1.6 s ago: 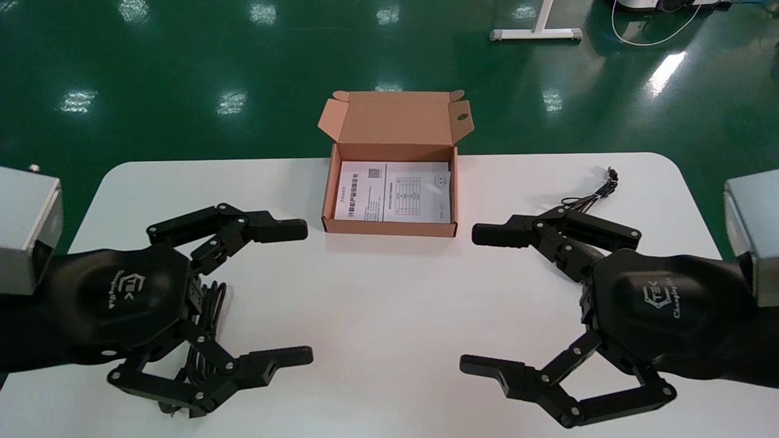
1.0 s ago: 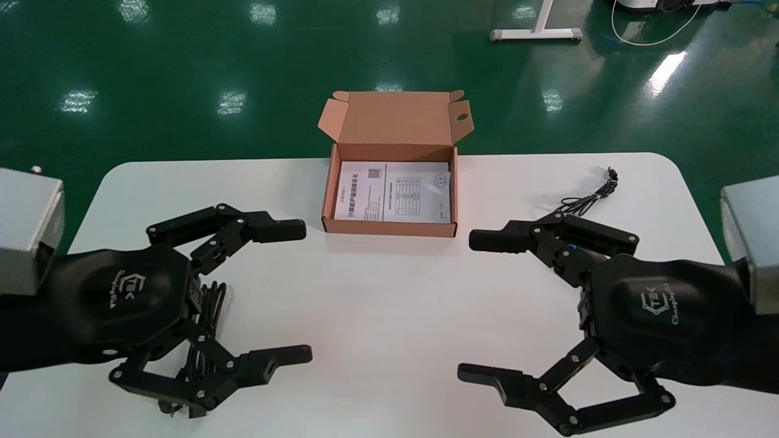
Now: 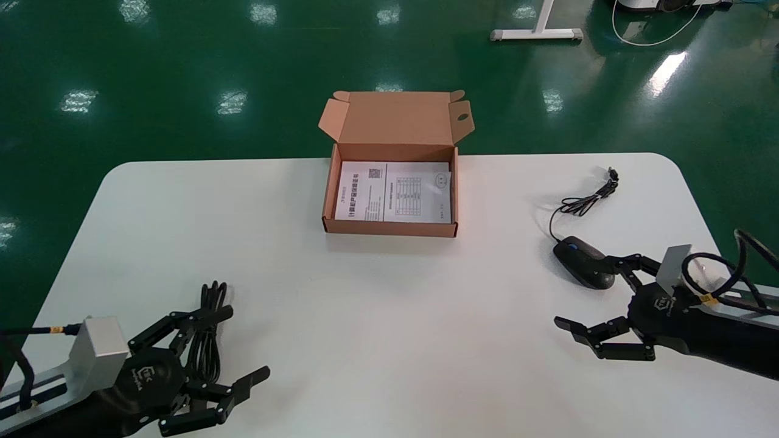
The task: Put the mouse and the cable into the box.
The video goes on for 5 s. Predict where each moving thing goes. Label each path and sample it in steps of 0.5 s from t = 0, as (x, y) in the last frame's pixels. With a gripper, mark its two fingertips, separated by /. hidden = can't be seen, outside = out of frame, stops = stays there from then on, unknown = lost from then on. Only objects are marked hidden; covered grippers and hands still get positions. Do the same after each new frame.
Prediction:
black wired mouse: (584, 262) (584, 262) (584, 262) (584, 262) (583, 262) (577, 266) (577, 266) (576, 262) (576, 236) (563, 155) (513, 151)
bundled black power cable: (201, 353) (201, 353) (201, 353) (201, 353) (201, 353) (201, 353) (201, 353) (202, 352) (205, 338) (201, 287) (195, 254)
robot's left gripper: (257, 369)/(229, 319) (245, 375)/(215, 331) (216, 371)/(180, 333) (214, 379)/(177, 343) (216, 391)/(179, 357) (213, 397)/(176, 363) (213, 396)/(176, 363) (212, 390)/(183, 364) (208, 368)/(195, 356) (197, 295)/(191, 290) (200, 252)/(194, 246)
robot's right gripper: (566, 304)/(590, 260) (580, 288)/(608, 250) (585, 277)/(616, 244) (585, 268)/(618, 238) (572, 271)/(603, 242) (566, 282)/(596, 253) (567, 280)/(595, 252) (568, 273)/(589, 253) (569, 233)/(586, 217) (557, 136)/(578, 115) (500, 108)/(518, 82)

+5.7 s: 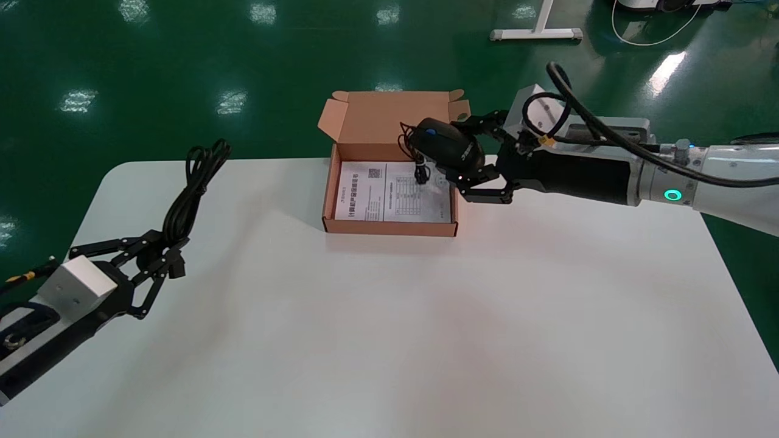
black wired mouse: (443, 145) (432, 168) (422, 187) (422, 182) (422, 178) (421, 185) (419, 200) stops
bundled black power cable: (186, 208) (200, 216) (212, 223) (221, 225) (230, 228) (257, 205) (296, 164) (376, 157) (391, 160) (390, 166) (390, 174)
robot's left gripper: (178, 242)/(172, 236) (183, 253)/(178, 246) (208, 256)/(203, 250) (214, 256)/(208, 250) (218, 259)/(213, 253) (231, 246)/(227, 239) (279, 199)/(277, 192) (350, 176)/(350, 169) (376, 179)/(376, 172) (375, 180)/(375, 172) (375, 180)/(375, 161)
robot's right gripper: (452, 153)/(464, 126) (469, 161)/(481, 135) (423, 195)/(433, 171) (417, 203)/(426, 180) (422, 187)/(432, 165) (422, 186)/(433, 162) (467, 197)/(486, 162) (507, 207)/(530, 166) (507, 208)/(531, 166) (508, 208)/(531, 166) (511, 185)/(539, 145)

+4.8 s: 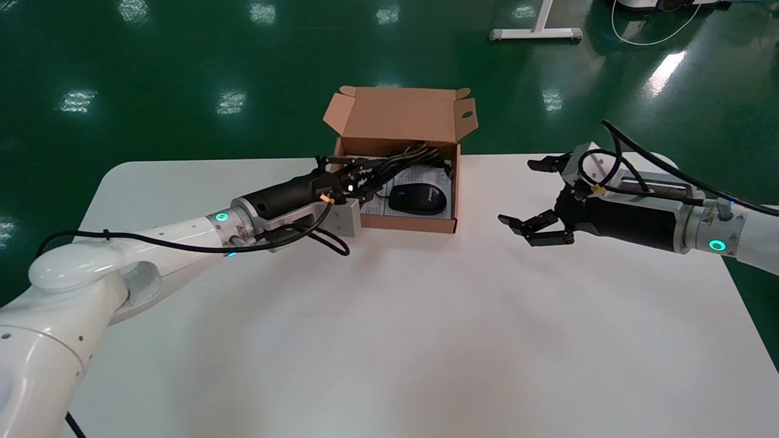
robot's left gripper: (374, 182)/(375, 169) (376, 178)/(375, 149) (363, 173)/(353, 128) (345, 172)/(322, 114) (330, 201)/(304, 133) (311, 301)/(300, 212) (296, 376)/(298, 269) (300, 359)/(298, 256) (300, 354)/(298, 253) stops
robot's right gripper: (509, 203)/(533, 162) (517, 144)/(552, 110) (528, 115)/(567, 82) (530, 117)/(567, 76) (517, 159)/(547, 105) (493, 278)/(506, 194) (485, 357)/(489, 252) (486, 341)/(492, 241) stops

